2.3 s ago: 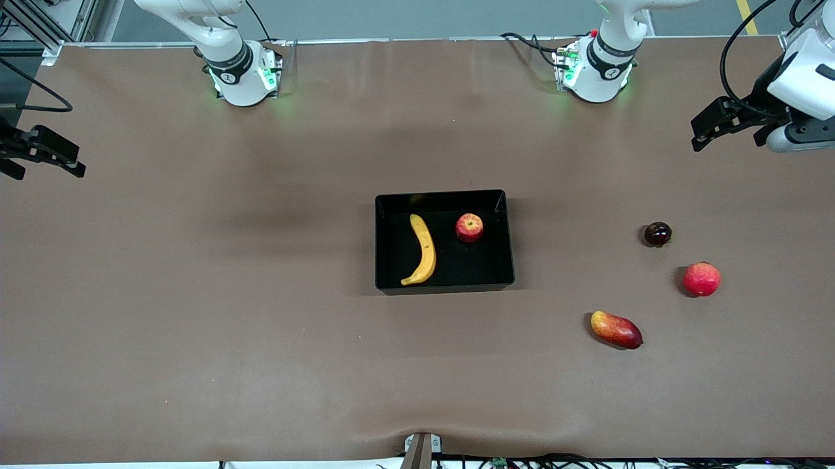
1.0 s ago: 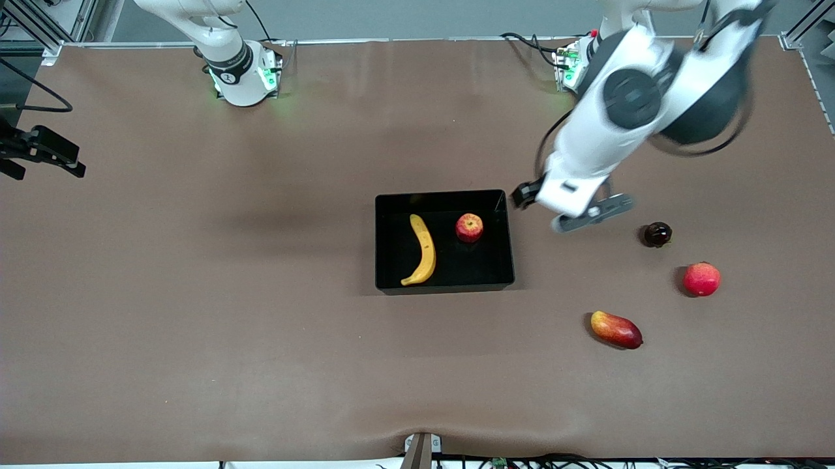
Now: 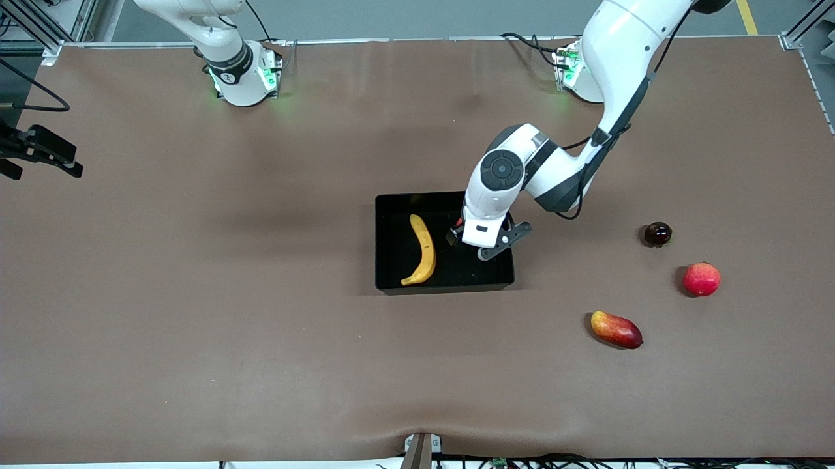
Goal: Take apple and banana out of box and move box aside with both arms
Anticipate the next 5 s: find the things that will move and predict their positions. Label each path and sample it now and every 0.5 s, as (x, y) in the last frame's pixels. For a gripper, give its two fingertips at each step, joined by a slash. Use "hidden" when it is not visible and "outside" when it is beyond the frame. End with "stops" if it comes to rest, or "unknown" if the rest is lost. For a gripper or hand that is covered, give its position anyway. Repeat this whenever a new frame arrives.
red-yellow apple: (470, 227) (479, 233) (488, 239) (511, 246) (590, 257) (607, 253) (600, 254) stops
robot's left gripper: (457, 240)/(486, 222) (454, 239)/(482, 221) (454, 238)/(475, 224) (497, 248)/(525, 234) (582, 260)/(611, 248) (595, 257)/(621, 247) (585, 261)/(610, 252) (585, 264)/(618, 252) (558, 243)/(597, 230) (472, 236)/(512, 233) (423, 243)/(459, 245)
robot's right gripper: (22, 175)/(78, 173) (15, 174)/(72, 172) (16, 175)/(73, 173) (18, 176)/(74, 174) (19, 177)/(75, 175) (20, 178)/(77, 176) (21, 179)/(77, 177) (22, 179)/(78, 177) (22, 180)/(78, 177) (24, 181)/(79, 179) (36, 192)/(89, 190)

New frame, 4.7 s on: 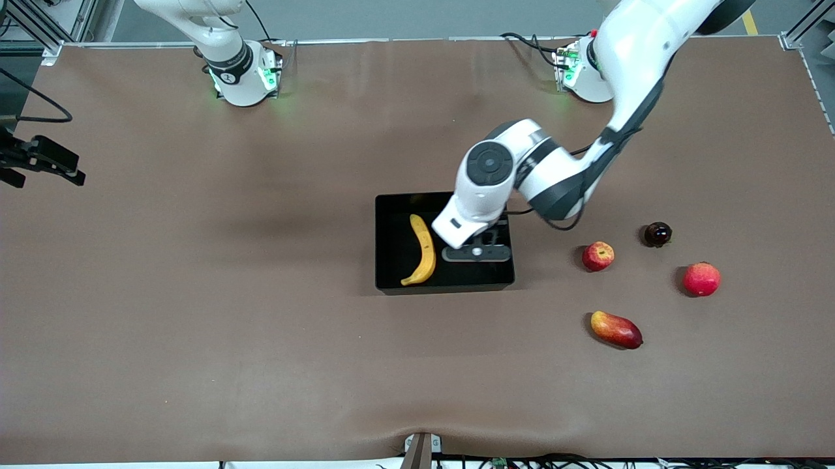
yellow banana: (423, 250) (423, 250) (423, 250) (414, 249) (409, 252) (437, 262) (538, 287) (590, 298) (621, 304) (651, 309) (659, 308)
black rectangular box: (444, 241) (444, 241) (444, 241) (444, 241) (441, 241) (441, 241) (441, 241) (436, 244) (429, 249) (422, 253) (371, 268)
robot's left gripper: (448, 238)/(487, 238) (419, 241)/(454, 244) (411, 244)/(444, 247) (411, 242)/(431, 244) (413, 243)/(426, 245) (432, 244)/(447, 244) (532, 281)/(547, 276) (621, 296)/(634, 288) (646, 299)/(656, 291) (650, 302)/(660, 294) (653, 304)/(671, 292)
robot's right gripper: (26, 183)/(81, 181) (37, 193)/(90, 191) (51, 208)/(102, 205) (89, 231)/(135, 228) (161, 237)/(200, 233) (251, 236)/(289, 238) (319, 244)/(355, 247) (354, 249)/(386, 252) (365, 254)/(372, 254) (359, 257)/(361, 258) (306, 268)/(308, 268)

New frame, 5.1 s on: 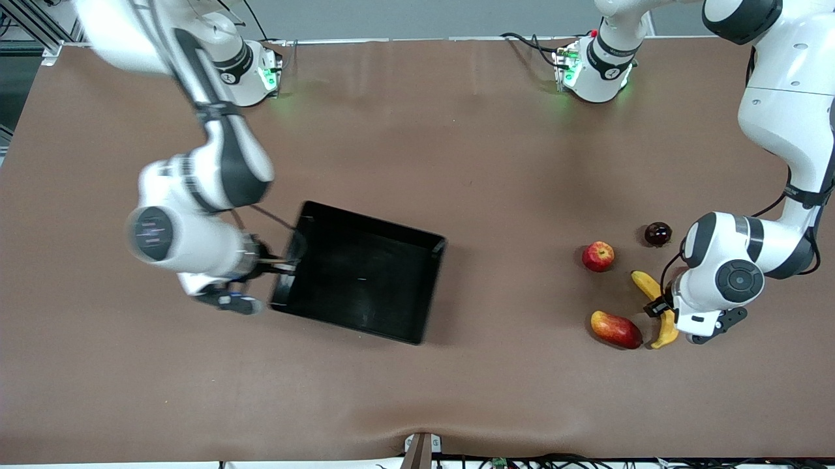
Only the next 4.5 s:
black rectangular box: (359, 271) (253, 272) (184, 264) (177, 261) stops
robot's left gripper: (652, 307)/(675, 292) (664, 312)/(696, 292) (672, 302)/(712, 283) (703, 264)/(754, 252) (726, 202)/(780, 194) (738, 159)/(794, 153) (732, 155)/(787, 150) (726, 151)/(782, 147) stops
robot's right gripper: (287, 268)/(290, 268) (178, 271)/(181, 271) (114, 273)/(115, 273) (113, 268)/(115, 268) (109, 266)/(114, 266) (59, 289)/(91, 286) (75, 288)/(115, 285) (89, 263)/(136, 265) (45, 189)/(99, 190) (32, 165)/(88, 166)

